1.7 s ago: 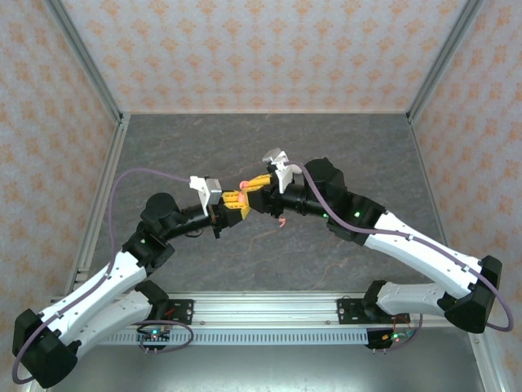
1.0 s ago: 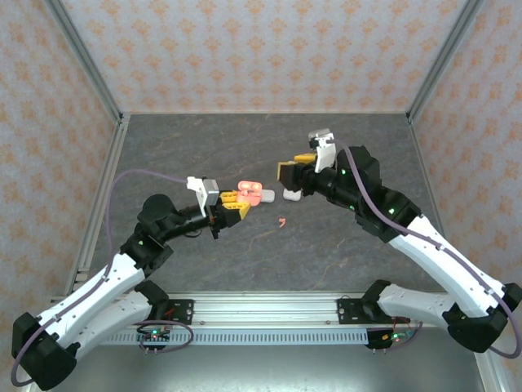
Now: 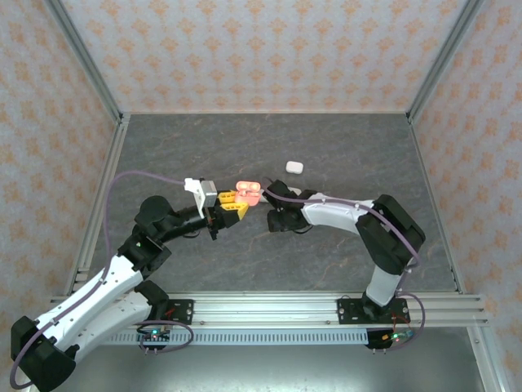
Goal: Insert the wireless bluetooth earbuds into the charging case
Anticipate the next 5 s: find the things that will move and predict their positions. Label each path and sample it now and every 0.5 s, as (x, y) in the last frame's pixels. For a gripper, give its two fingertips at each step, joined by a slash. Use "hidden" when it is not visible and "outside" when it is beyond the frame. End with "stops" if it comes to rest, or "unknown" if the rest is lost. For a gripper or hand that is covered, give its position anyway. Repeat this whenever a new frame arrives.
pink charging case: (248, 194) (247, 194) (247, 194) (246, 194) (246, 194) (249, 192) (255, 190) stops
pink earbud: (243, 193) (243, 193) (242, 193) (241, 194) (241, 194) (244, 192) (250, 189) stops
robot's left gripper: (245, 199)/(247, 203) (245, 199)/(247, 203) (245, 199)/(247, 203) (244, 200)/(246, 203) (244, 199)/(246, 203) (245, 198)/(247, 201) (255, 196)/(256, 200) stops
robot's right gripper: (275, 224)/(289, 222) (285, 225)/(294, 223) (280, 219)/(294, 216) (278, 218)/(289, 216) (280, 217)/(286, 215) (286, 181)/(292, 180) (278, 171)/(284, 167) (265, 179)/(270, 175) (263, 184)/(268, 181) (260, 187)/(269, 182) (268, 177)/(285, 168)

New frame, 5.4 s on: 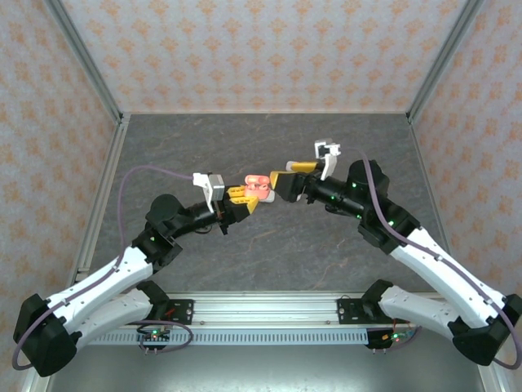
pink charging case: (257, 187) (257, 189) (259, 189) (261, 188) (264, 178) (267, 160) (271, 163) (274, 166) stops
robot's left gripper: (255, 193)/(257, 197) (256, 194)/(258, 198) (257, 194)/(259, 198) (259, 196)/(261, 200) (260, 183)/(262, 185) (267, 160)/(270, 161) (271, 169)/(273, 168) (270, 168)/(275, 167) (261, 169)/(272, 167) (218, 154)/(238, 155) (169, 176)/(196, 175)
robot's right gripper: (273, 174)/(292, 167) (255, 187)/(265, 178) (258, 186)/(265, 178) (265, 194)/(274, 184) (288, 183)/(315, 182) (291, 198)/(320, 199) (293, 200)/(322, 200) (292, 202)/(321, 201) (311, 192)/(341, 193) (343, 179)/(375, 184) (352, 191)/(381, 196)

